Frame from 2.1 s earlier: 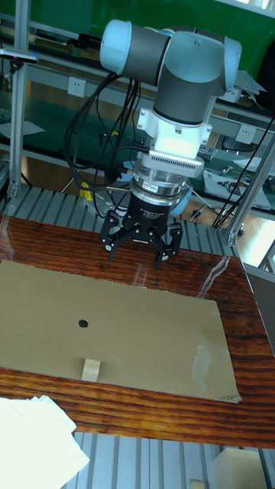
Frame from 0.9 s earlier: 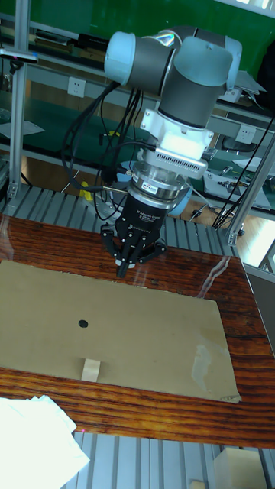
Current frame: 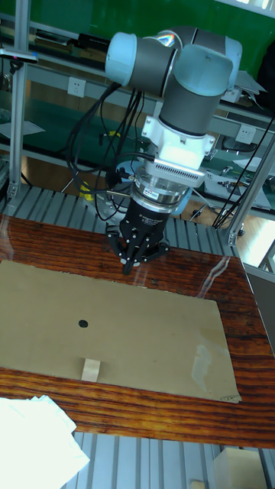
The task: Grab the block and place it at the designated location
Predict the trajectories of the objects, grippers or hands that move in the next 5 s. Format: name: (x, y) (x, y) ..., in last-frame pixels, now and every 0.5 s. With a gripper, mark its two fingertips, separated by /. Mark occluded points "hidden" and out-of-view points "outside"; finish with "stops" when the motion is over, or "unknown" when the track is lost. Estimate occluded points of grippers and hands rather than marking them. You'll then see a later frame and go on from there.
black two-finger gripper: (125, 274)/(128, 275) (130, 274)/(134, 275) (132, 275)/(136, 276) (131, 290)/(135, 291) (124, 315)/(128, 316) (116, 331)/(120, 332) (112, 348)/(124, 350) (96, 365)/(117, 366) (80, 381)/(110, 382) (78, 379)/(107, 383) (78, 378)/(105, 383)

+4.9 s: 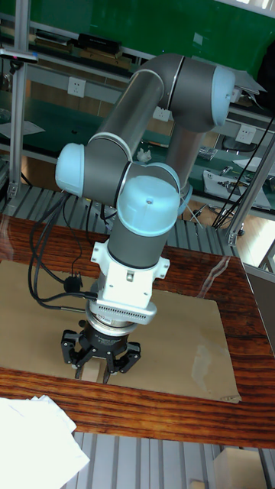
black two-finger gripper: (77, 379)/(105, 384) (79, 376)/(104, 381) (80, 373)/(104, 378) (80, 371)/(104, 376) (80, 369)/(105, 375) (80, 367)/(106, 373) (80, 370)/(105, 375) (80, 372)/(103, 377) (81, 374)/(102, 379) (81, 374)/(101, 378) (83, 371)/(101, 375)

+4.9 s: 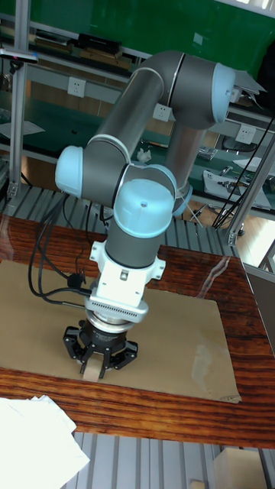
wooden block: (92, 370) (95, 354) (96, 341) (90, 333) (90, 333) (86, 325) (85, 322) (85, 319) stops
black two-finger gripper: (82, 374)/(101, 378) (84, 359)/(103, 362) (85, 345)/(104, 348) (80, 337)/(98, 341) (80, 337)/(98, 340) (76, 329)/(94, 332) (76, 326)/(93, 329) (75, 323)/(92, 326) (75, 320)/(92, 323) (76, 320)/(92, 323) (75, 320)/(94, 324)

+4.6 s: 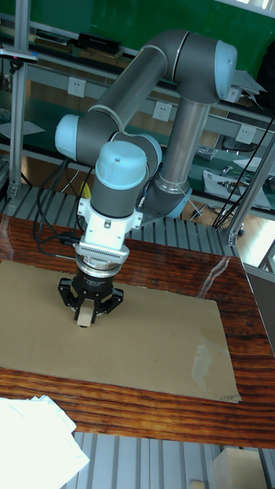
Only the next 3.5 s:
black two-finger gripper: (76, 320)/(92, 324) (75, 320)/(94, 324) (73, 320)/(96, 325) (73, 320)/(98, 325) (76, 319)/(101, 324) (85, 317)/(102, 320) (95, 314)/(103, 315) (100, 313)/(103, 314)

